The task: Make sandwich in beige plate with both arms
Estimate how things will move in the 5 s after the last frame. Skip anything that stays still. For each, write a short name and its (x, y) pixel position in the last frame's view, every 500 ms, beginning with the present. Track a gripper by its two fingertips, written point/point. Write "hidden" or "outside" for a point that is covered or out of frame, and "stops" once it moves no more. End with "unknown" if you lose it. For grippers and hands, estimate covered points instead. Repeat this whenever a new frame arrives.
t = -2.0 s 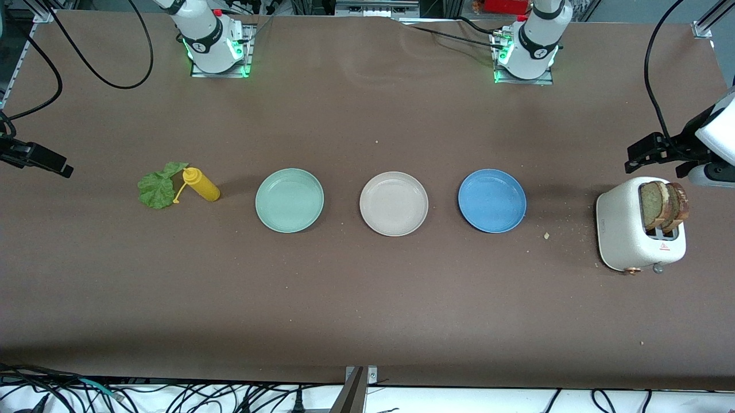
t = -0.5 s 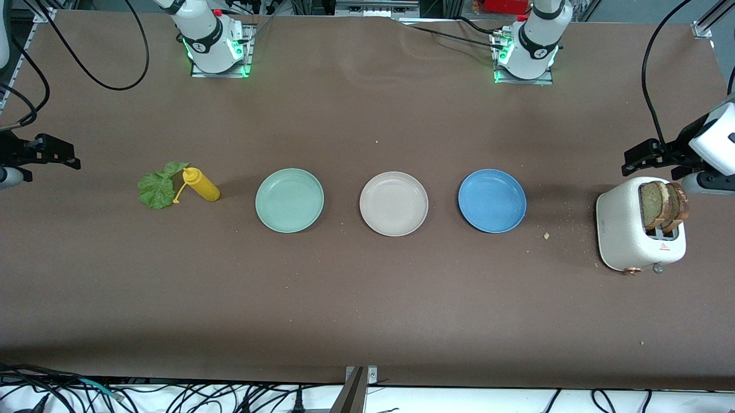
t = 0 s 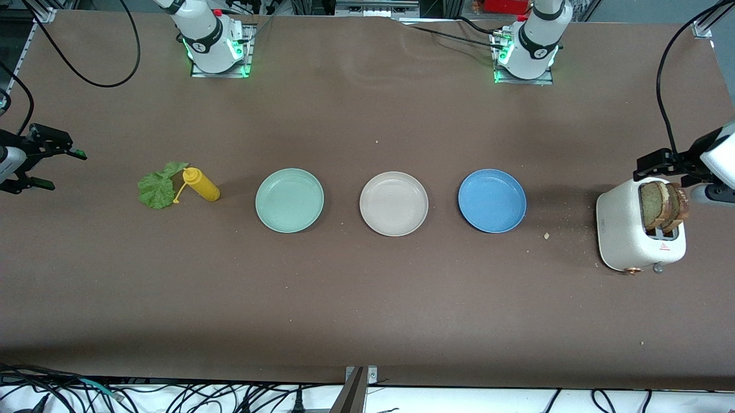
yellow mustard bottle: (201, 185) (201, 185) (201, 185) (201, 185) (201, 185) (201, 185) (201, 185) (201, 186) (201, 187) (198, 194) (189, 205)
robot's left gripper: (636, 176)/(680, 182) (650, 192)/(692, 197) (656, 201)/(697, 206) (649, 205)/(688, 209) (640, 206)/(677, 210) (636, 208)/(673, 211) (642, 209)/(665, 211) (654, 208)/(664, 209) (663, 209)/(668, 209) (685, 208)/(689, 209) (681, 206)/(685, 207)
robot's right gripper: (55, 185)/(84, 157) (89, 187)/(103, 151) (124, 183)/(131, 148) (145, 190)/(151, 158) (167, 192)/(173, 162) (180, 199)/(187, 169) (188, 202)/(195, 173) (196, 199)/(204, 171) (203, 202)/(210, 175) (214, 202)/(218, 190) (201, 216)/(203, 210)

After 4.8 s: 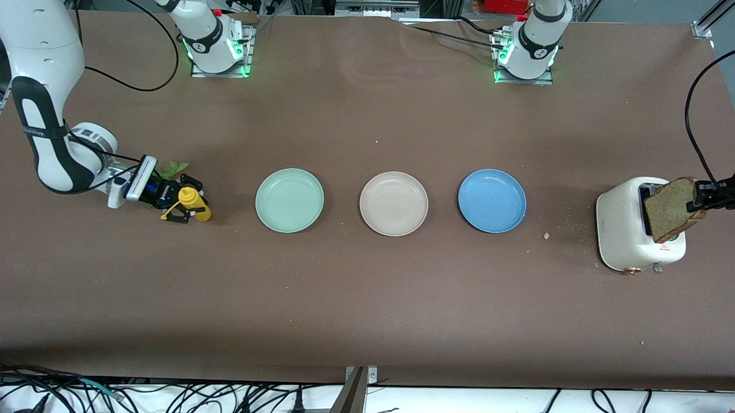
bread slice: (672, 210) (616, 209) (557, 208) (486, 207) (424, 206) (403, 200) (391, 196) (393, 197) (398, 199) stops
yellow mustard bottle: (194, 203) (178, 209) (165, 215) (161, 221) (161, 228) (176, 230) (188, 232) (192, 233) (201, 232) (215, 230) (247, 217)
robot's left gripper: (689, 208)/(693, 209) (655, 205)/(659, 206) (570, 208)/(573, 209) (489, 206)/(491, 207) (426, 210)/(427, 211) (408, 209)/(409, 209) (398, 200)/(399, 201) (400, 200)/(403, 202) (400, 202)/(414, 207) (416, 215)/(431, 220) (449, 235)/(465, 238)
robot's right gripper: (208, 211)/(211, 204) (193, 222)/(195, 215) (179, 225)/(182, 218) (161, 232)/(164, 224) (175, 235)/(179, 227) (187, 236)/(191, 228) (198, 237)/(203, 228) (199, 238)/(204, 230) (205, 235)/(210, 228) (217, 231)/(223, 224) (239, 224)/(246, 218)

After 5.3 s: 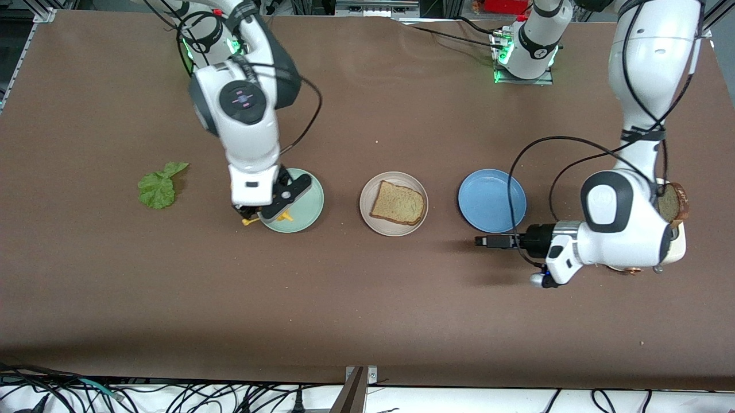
yellow mustard bottle: (266, 209) (294, 196) (321, 184) (334, 181) (337, 186) (339, 191) (306, 194) (242, 198) (168, 203) (126, 210) (136, 213)
robot's left gripper: (476, 240)/(496, 240) (525, 237)/(553, 240) (571, 224)/(606, 227) (595, 201)/(633, 205) (612, 192)/(654, 192) (622, 184)/(666, 184) (631, 189)/(677, 189) (641, 172)/(689, 176) (641, 167)/(690, 169) (636, 170)/(684, 173) (631, 171)/(678, 174)
robot's right gripper: (261, 211)/(268, 206) (302, 196)/(308, 191) (328, 192)/(332, 187) (335, 196)/(337, 192) (338, 204)/(338, 202) (338, 205)/(339, 203) (309, 207)/(311, 204) (239, 208)/(242, 204) (172, 213)/(174, 207) (143, 219)/(145, 214) (160, 224)/(162, 220)

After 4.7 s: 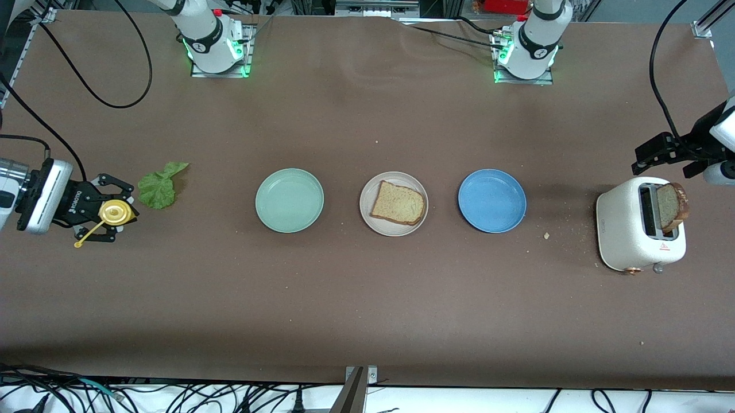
yellow mustard bottle: (116, 212) (147, 213) (185, 205) (212, 193) stops
robot's left gripper: (635, 170)/(683, 173) (631, 171)/(678, 174) (627, 174)/(673, 177) (625, 175)/(671, 178) (624, 176)/(670, 179) (623, 175)/(669, 179) (621, 175)/(667, 179) (621, 175)/(667, 179) (615, 177)/(660, 181) stops
robot's right gripper: (143, 221)/(145, 216) (171, 222)/(173, 217) (205, 212)/(206, 208) (229, 199)/(230, 195) (228, 200)/(230, 193) (212, 210)/(221, 182) (187, 200)/(196, 172) (138, 194)/(153, 167) (111, 197)/(140, 182) (138, 197)/(168, 198) (148, 191)/(177, 196)

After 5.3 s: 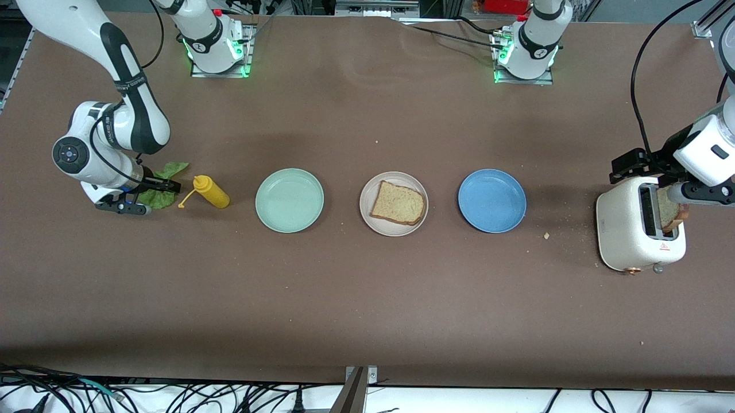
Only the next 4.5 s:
green lettuce leaf: (160, 186) (158, 185) (157, 185) (144, 176) (153, 170) (182, 172) (249, 195) (311, 218) (366, 227) (384, 193)
robot's right gripper: (146, 185)/(175, 189) (149, 182)/(168, 185) (158, 184)/(160, 184) (143, 176)/(144, 176) (118, 163)/(120, 163) (178, 171)/(180, 171) (243, 192)/(245, 192) (305, 220)/(306, 220) (365, 229)/(367, 229) (379, 188)/(380, 188)

